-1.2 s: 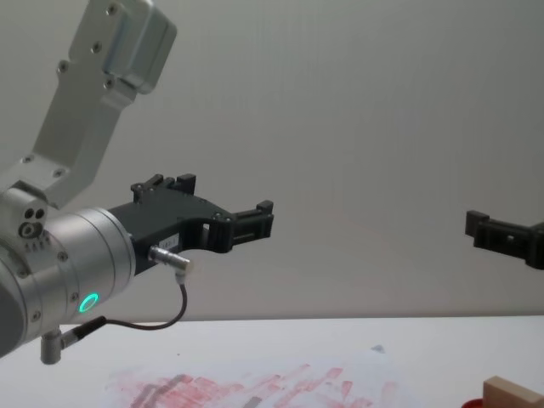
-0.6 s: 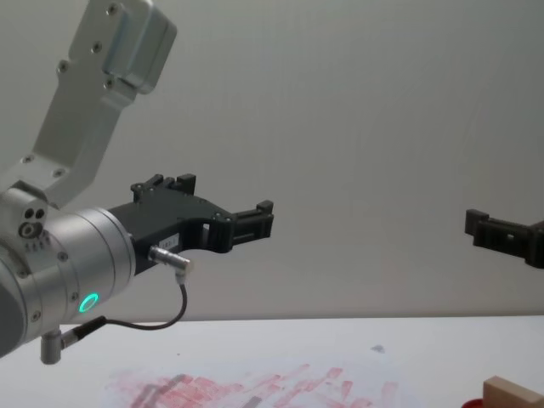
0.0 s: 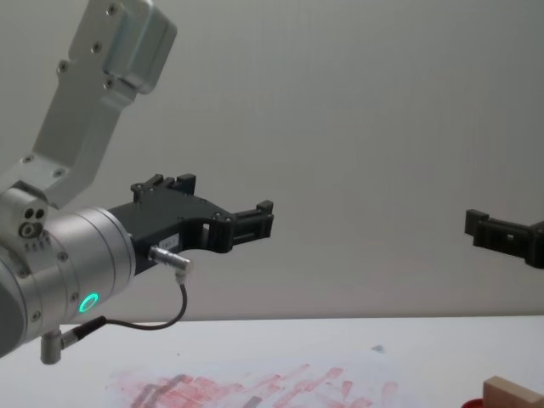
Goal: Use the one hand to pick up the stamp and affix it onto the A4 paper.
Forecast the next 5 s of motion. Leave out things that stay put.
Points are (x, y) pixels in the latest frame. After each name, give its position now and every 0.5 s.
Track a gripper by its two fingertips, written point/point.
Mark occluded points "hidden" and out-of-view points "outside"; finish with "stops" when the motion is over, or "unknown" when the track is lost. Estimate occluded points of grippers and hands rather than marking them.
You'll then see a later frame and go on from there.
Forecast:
wooden block stamp: (513, 405) (513, 405) (513, 405) (513, 405) (513, 405) (512, 406) (507, 406) (494, 375) (468, 338) (398, 299) (355, 343)
robot's right gripper: (463, 226)/(538, 212) (476, 248)/outside (498, 318)/outside (484, 380)/outside outside/(525, 386) outside/(511, 401) outside outside/(493, 406) (446, 341)/(460, 333) (367, 301)/(380, 293) (329, 353)/(342, 345)

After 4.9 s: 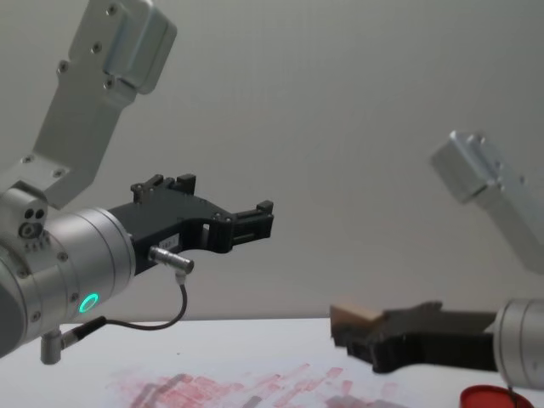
wooden block stamp: (356, 332) (353, 385) (358, 406) (357, 382) (402, 320) (471, 310) (507, 334) (506, 359) (497, 381) (492, 394) (492, 394)
robot's right gripper: (332, 338)/(344, 331) (330, 397)/(343, 389) outside (334, 395)/(347, 386) (365, 320)/(378, 313) (451, 315)/(466, 309) (484, 343)/(499, 337) (479, 373)/(494, 367) (470, 389)/(487, 382) (451, 401)/(497, 381) (444, 406)/(505, 380)

